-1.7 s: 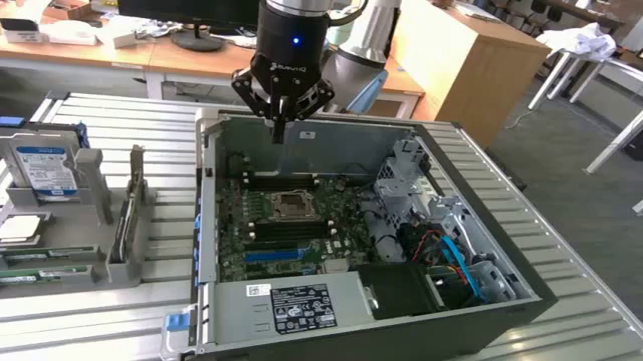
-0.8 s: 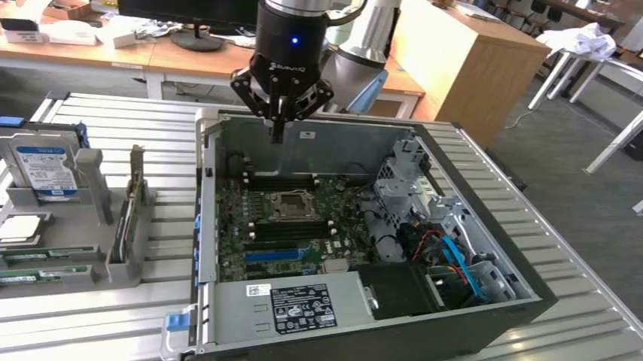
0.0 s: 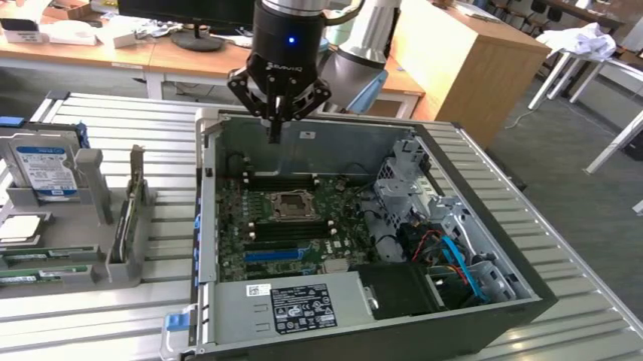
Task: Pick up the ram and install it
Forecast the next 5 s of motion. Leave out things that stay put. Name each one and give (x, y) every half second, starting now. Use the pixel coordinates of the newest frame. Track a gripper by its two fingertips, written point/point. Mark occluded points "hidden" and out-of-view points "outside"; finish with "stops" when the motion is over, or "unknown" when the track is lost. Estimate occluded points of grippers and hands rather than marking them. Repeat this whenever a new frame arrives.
gripper: (273, 140)/(273, 140) (270, 140)/(270, 140) (266, 140)/(266, 140) (262, 139)/(261, 139) (256, 139)/(255, 139) (250, 138)/(249, 138) (242, 138)/(242, 137) (234, 137)/(234, 137) (227, 136)/(226, 136) (219, 136)/(218, 136) (211, 135)/(211, 135)

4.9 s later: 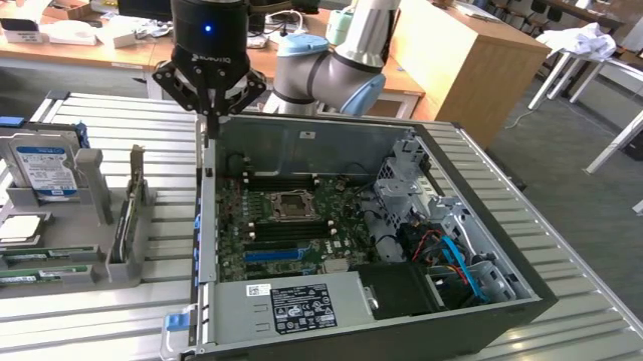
gripper: (213, 135)/(212, 135) (205, 135)/(204, 135) (197, 134)/(196, 134) (188, 134)/(187, 134) (178, 133)/(177, 133) (167, 133)/(167, 133) (157, 132)/(156, 132) (146, 132)/(146, 132) (134, 131)/(133, 131) (120, 130)/(120, 130) (108, 129)/(107, 129)

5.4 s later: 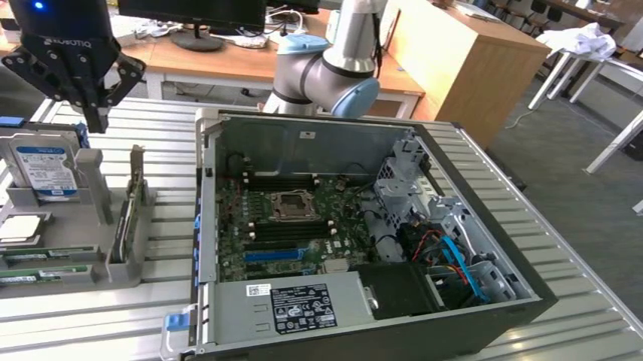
gripper: (98, 129)/(98, 129) (86, 128)/(85, 128) (73, 128)/(73, 128) (61, 127)/(60, 127) (48, 127)/(47, 127) (36, 126)/(35, 126) (33, 126)/(32, 126) stops

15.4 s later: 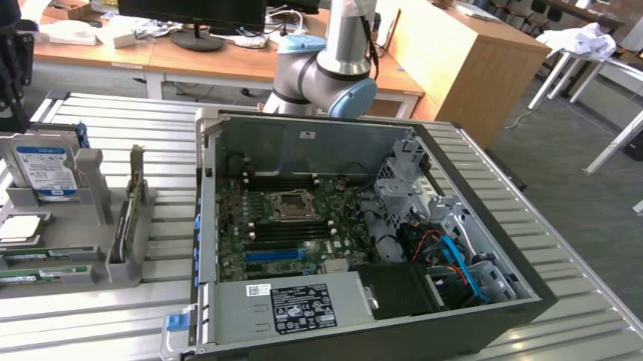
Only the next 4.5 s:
gripper: (17, 130)/(17, 130) (17, 130)/(17, 130) (17, 130)/(17, 130) (17, 130)/(16, 130) (21, 125)/(12, 135) (20, 125)/(12, 136) (16, 129)/(7, 140) (11, 134)/(1, 145) (7, 137)/outside (4, 140)/outside

